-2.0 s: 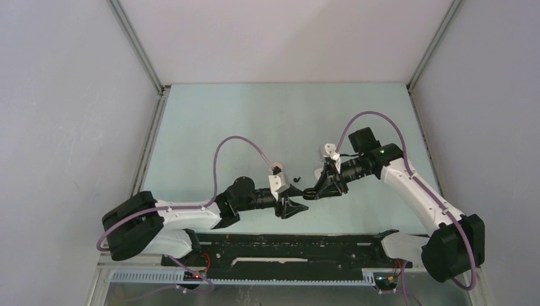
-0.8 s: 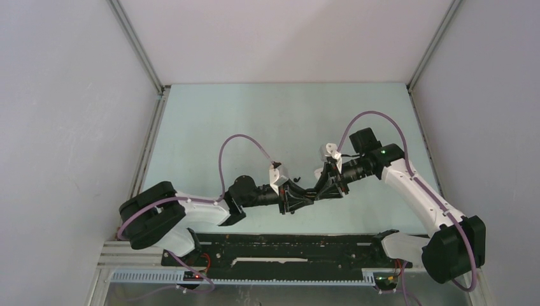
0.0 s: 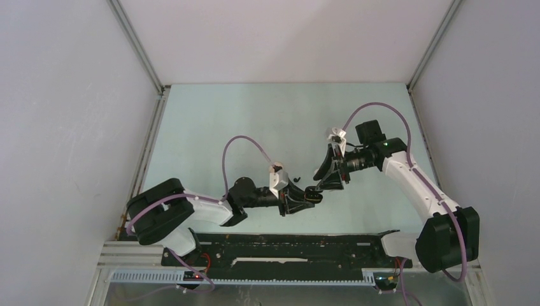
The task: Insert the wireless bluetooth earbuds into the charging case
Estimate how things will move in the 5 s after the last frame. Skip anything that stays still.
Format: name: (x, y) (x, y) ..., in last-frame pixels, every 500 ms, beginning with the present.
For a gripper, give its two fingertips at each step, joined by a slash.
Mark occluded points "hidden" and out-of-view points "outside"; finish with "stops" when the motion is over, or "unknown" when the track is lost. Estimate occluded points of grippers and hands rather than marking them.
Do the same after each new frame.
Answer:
black charging case: (313, 194) (313, 194) (295, 193) (281, 192) (276, 191) (275, 192) (275, 192) (274, 192) (274, 192) (275, 194) (285, 188)
robot's left gripper: (314, 200)/(315, 204) (314, 200)/(315, 203) (295, 195)/(296, 199) (282, 198)/(284, 201) (277, 196)/(279, 199) (277, 198)/(279, 201) (277, 197)/(278, 201) (277, 197)/(278, 201) (277, 197)/(278, 201) (277, 199)/(279, 202) (283, 195)/(285, 198)
robot's right gripper: (315, 188)/(313, 179) (322, 180)/(320, 170) (322, 175)/(323, 169) (305, 166)/(306, 162) (297, 165)/(297, 159) (299, 174)/(298, 166) (298, 181)/(296, 173) (295, 184)/(293, 177) (295, 182)/(294, 179) (302, 175)/(302, 172) (301, 159)/(302, 156)

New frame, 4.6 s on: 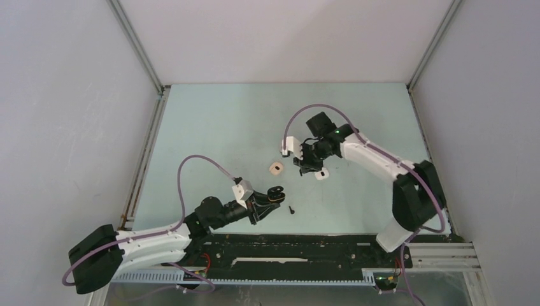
black charging case: (276, 194) (288, 185) (295, 178) (293, 171) (288, 171) (287, 171) (288, 170) (289, 170) stops
black earbud: (301, 173) hidden hidden (301, 157) hidden hidden hidden hidden hidden hidden hidden
robot's left gripper: (278, 199)/(279, 203) (287, 192)/(289, 195) (297, 184)/(299, 187) (295, 176)/(297, 179) (293, 177)/(295, 180) (293, 176)/(295, 179) (294, 176)/(296, 179) stops
robot's right gripper: (302, 171)/(302, 168) (300, 157)/(301, 154) (303, 126)/(304, 123) (309, 144)/(310, 141) (290, 161)/(291, 157) (287, 165)/(288, 162) (286, 167)/(286, 165) stops

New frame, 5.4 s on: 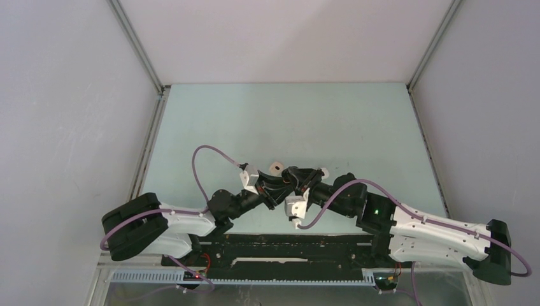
black charging case: (290, 175) (290, 175) (291, 175) (291, 178) (291, 179) (291, 180) (289, 176) (280, 173) (274, 173) (263, 167) (251, 163)
robot's left gripper: (295, 180)/(297, 184) (295, 181)/(297, 184) (296, 181)/(298, 184) (295, 183)/(297, 186) (295, 184)/(297, 187) (295, 184)/(297, 188) (294, 181)/(295, 185) (283, 178)/(285, 181) (277, 178)/(279, 181) (269, 174)/(272, 176) (255, 169)/(258, 171)
robot's right gripper: (287, 172)/(287, 169) (289, 174)/(289, 171) (289, 175)/(289, 172) (288, 178)/(288, 175) (289, 185)/(288, 178) (291, 190)/(289, 179) (299, 189)/(295, 171) (323, 174)/(325, 162) (334, 202)/(335, 195) (310, 211)/(308, 202) (293, 217)/(289, 210)

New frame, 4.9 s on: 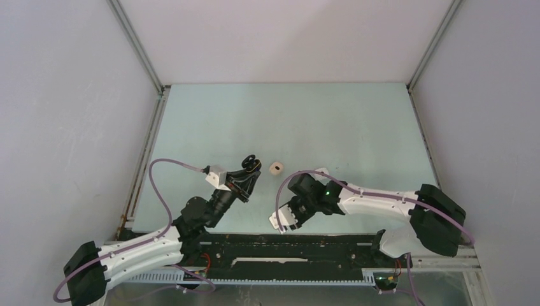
robot's right gripper: (293, 217)/(289, 210) (292, 220)/(287, 213) (299, 210)/(295, 203) (303, 199)/(301, 192) (303, 202)/(303, 196) (301, 211)/(299, 204) (302, 211)/(299, 204) (301, 208)/(299, 202) (302, 208)/(300, 202) (302, 207)/(301, 204) (309, 208)/(308, 205)

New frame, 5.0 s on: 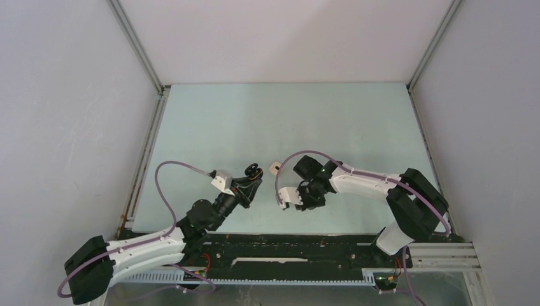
black charging case: (254, 172) (255, 172) (255, 173) (255, 173) (255, 173) (254, 173) (255, 174) (256, 175) (256, 175) (258, 176) (267, 171)
robot's left gripper: (257, 176)/(260, 178) (257, 177)/(260, 179) (259, 179)/(262, 181) (258, 178)/(261, 180) (258, 178)/(261, 180) (258, 179)/(261, 180) (258, 179)/(261, 181) (259, 180)/(261, 181) (259, 179)/(261, 181) (260, 180)/(263, 182) (270, 175)/(273, 177)
robot's right gripper: (310, 207)/(309, 205) (319, 190)/(318, 184) (313, 189)/(314, 185) (309, 194)/(314, 189) (307, 200)/(312, 194) (309, 199)/(313, 194) (311, 200)/(315, 194) (312, 200)/(316, 196) (315, 200)/(318, 197) (316, 197)/(318, 194) (321, 154)/(323, 151)

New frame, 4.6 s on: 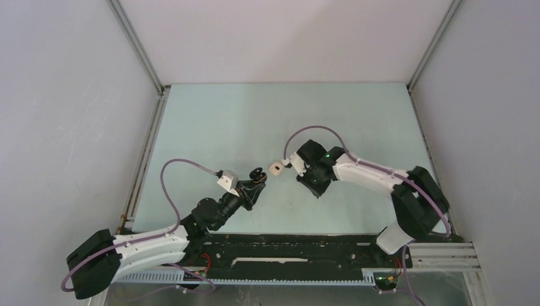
black charging case: (258, 176) (269, 170) (279, 165) (281, 169) (282, 173) (282, 177) (283, 179) (284, 180) stops
robot's left gripper: (261, 181)/(264, 182) (272, 174)/(275, 176) (281, 171)/(284, 173) (285, 174)/(288, 177) (283, 178)/(286, 182) (284, 181)/(286, 185) (286, 184)/(288, 188) stops
robot's right gripper: (316, 193)/(318, 190) (323, 148)/(325, 145) (317, 122)/(319, 117) (298, 162)/(299, 159) (296, 165)/(298, 161) (291, 172)/(293, 168) (289, 177)/(290, 173) (288, 179)/(289, 175) (289, 181)/(290, 177) (289, 185)/(289, 181) (289, 186)/(289, 183)

